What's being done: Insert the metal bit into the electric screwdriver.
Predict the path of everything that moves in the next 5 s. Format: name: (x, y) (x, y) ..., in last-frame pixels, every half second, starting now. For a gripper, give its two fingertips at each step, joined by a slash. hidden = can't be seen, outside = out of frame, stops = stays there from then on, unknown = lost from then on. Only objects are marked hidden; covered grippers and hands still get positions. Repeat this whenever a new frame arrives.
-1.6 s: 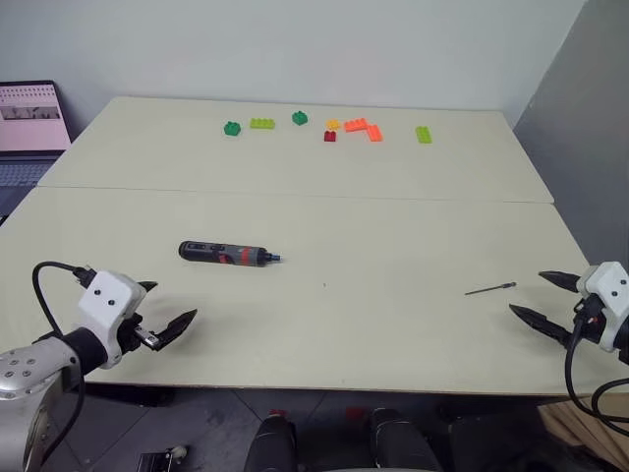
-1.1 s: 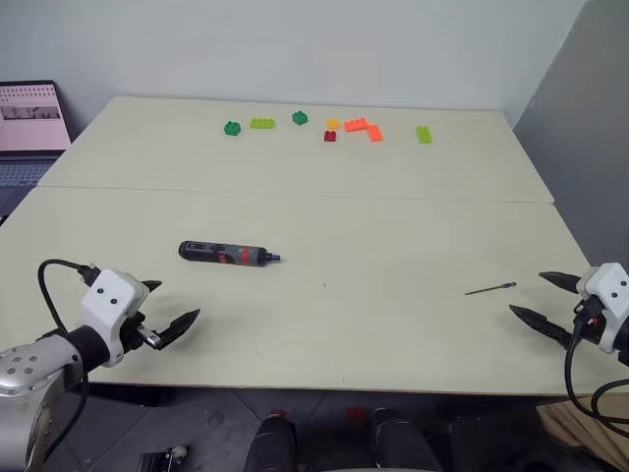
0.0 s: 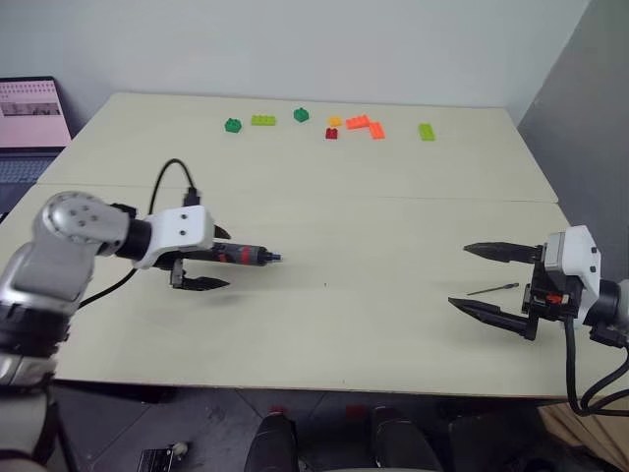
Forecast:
black electric screwdriver: (228, 254) (228, 254) (228, 254) (228, 254) (228, 254) (239, 249) (254, 243) (289, 223) (310, 210) (322, 202) (330, 196)
left gripper: (232, 238)/(231, 283) (241, 239)/(243, 280) (251, 241)/(255, 277) (248, 241)/(252, 276) (245, 241)/(249, 275) (258, 238)/(262, 266) (277, 233)/(281, 253) (303, 204)/(313, 221) (316, 185)/(332, 198) (323, 173)/(342, 185) (329, 168)/(348, 179)
right gripper: (463, 248)/(448, 299) (445, 253)/(433, 306) (428, 257)/(419, 313) (424, 255)/(415, 311) (424, 255)/(415, 311) (424, 254)/(416, 311) (425, 253)/(418, 311) (427, 241)/(416, 297) (429, 228)/(414, 284) (431, 220)/(414, 273) (432, 216)/(413, 268)

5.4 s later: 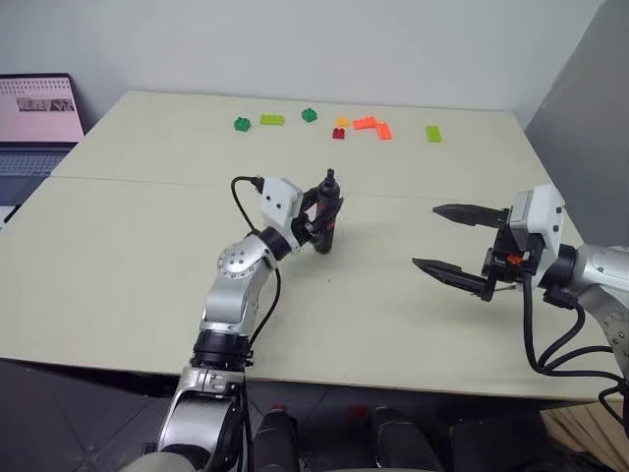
black electric screwdriver: (326, 212) (317, 217) (326, 206) (339, 218) (352, 230) (363, 241) (361, 240) (358, 242) (347, 216) (341, 211) (338, 216)
long metal bit: (491, 288) (491, 288) (491, 288) (491, 288) (491, 288) (491, 288) (491, 288) (493, 287) (468, 251) (408, 131) (372, 104)
left gripper: (323, 188)/(344, 198) (311, 194)/(332, 203) (319, 182)/(342, 191) (334, 193)/(356, 204) (349, 204)/(370, 218) (361, 214)/(381, 230) (359, 214)/(378, 230) (357, 215)/(376, 231) (345, 191)/(366, 204) (333, 187)/(357, 194) (331, 193)/(355, 201)
right gripper: (432, 209)/(412, 260) (428, 209)/(409, 261) (427, 208)/(408, 260) (447, 225)/(440, 272) (467, 242)/(472, 285) (485, 260)/(501, 298) (485, 272)/(498, 299) (496, 283)/(498, 288) (467, 248)/(466, 253) (405, 143)/(403, 147) (368, 119)/(366, 123)

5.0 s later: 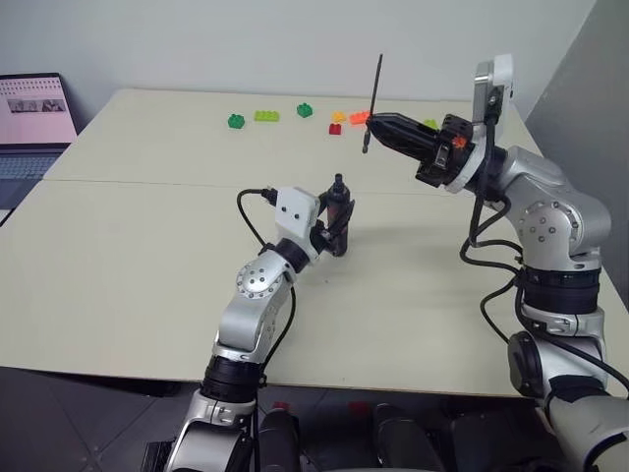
black electric screwdriver: (338, 216) (348, 228) (358, 240) (368, 253) (372, 259) stops
long metal bit: (372, 104) (373, 119) (378, 133) (383, 147) (391, 168) (392, 176) (390, 179) (389, 183) (386, 188) (386, 192) (392, 197)
left gripper: (331, 193)/(355, 201) (343, 203)/(365, 214) (355, 214)/(376, 229) (367, 225)/(386, 244) (372, 231)/(392, 252) stops
right gripper: (368, 119)/(366, 123) (368, 133)/(366, 137) (374, 146)/(372, 151) (379, 159)/(377, 164) (388, 179)/(385, 184) (387, 185)/(385, 190) (386, 189)/(384, 194) (386, 192)/(384, 196) (384, 195)/(382, 200) (383, 199)/(381, 204) (386, 206)/(385, 212)

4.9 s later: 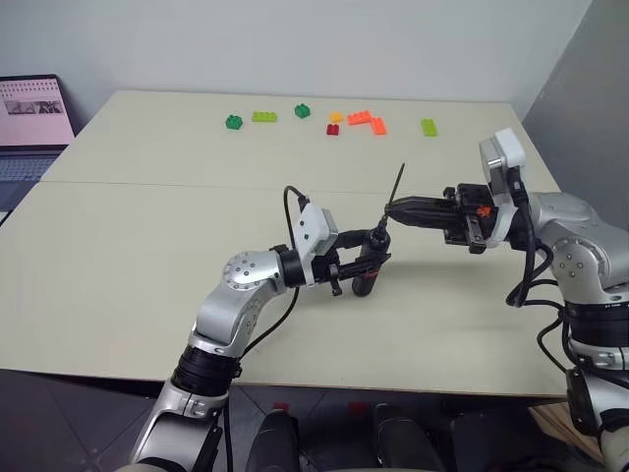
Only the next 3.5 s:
black electric screwdriver: (371, 259) (371, 259) (373, 257) (358, 227) (319, 218) (311, 228) stops
long metal bit: (392, 198) (391, 196) (394, 192) (392, 166) (375, 208) (375, 245) (374, 252) (371, 252)
left gripper: (372, 232)/(391, 254) (372, 232)/(391, 254) (374, 230)/(393, 251) (364, 202)/(380, 222) (337, 208)/(340, 228) (333, 226)/(331, 245) (318, 198)/(314, 226) (300, 161)/(301, 206)
right gripper: (386, 206)/(384, 210) (387, 206)/(387, 220) (419, 183)/(415, 209) (473, 165)/(461, 194) (480, 207)/(465, 240) (470, 227)/(458, 264) (470, 227)/(458, 264) (471, 224)/(458, 259)

